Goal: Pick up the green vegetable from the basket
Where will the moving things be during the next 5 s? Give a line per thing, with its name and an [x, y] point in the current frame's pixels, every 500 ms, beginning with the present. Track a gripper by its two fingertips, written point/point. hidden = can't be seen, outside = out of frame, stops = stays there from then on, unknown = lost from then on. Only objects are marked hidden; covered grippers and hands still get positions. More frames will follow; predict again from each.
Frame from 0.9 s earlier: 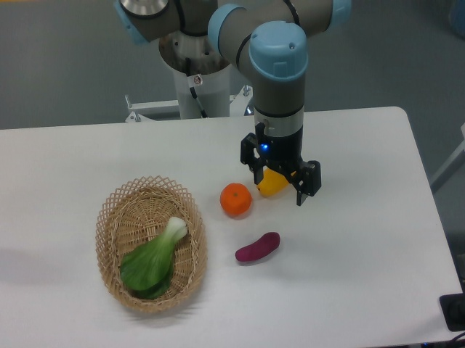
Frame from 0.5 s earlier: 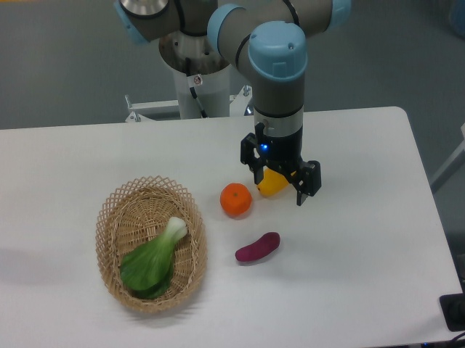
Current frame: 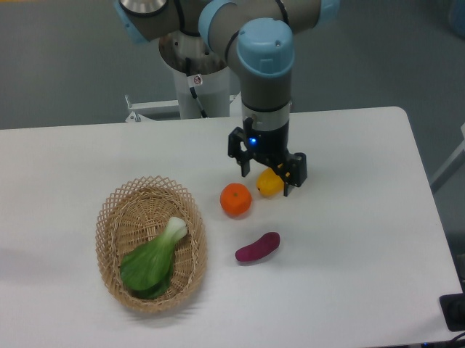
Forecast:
green bok choy: [150, 262] [150, 262] [150, 262] [150, 262] [150, 262] [150, 262] [150, 264] [166, 263] [201, 257] [236, 251] [280, 236]
gripper: [287, 193]/[249, 175] [234, 206]/[195, 191] [193, 233]/[159, 215] [186, 240]/[155, 221] [185, 241]/[155, 221] [186, 243]/[158, 224] [179, 241]/[168, 234] [177, 241]/[167, 234] [181, 241]/[170, 233] [238, 241]/[223, 234] [316, 207]/[301, 200]

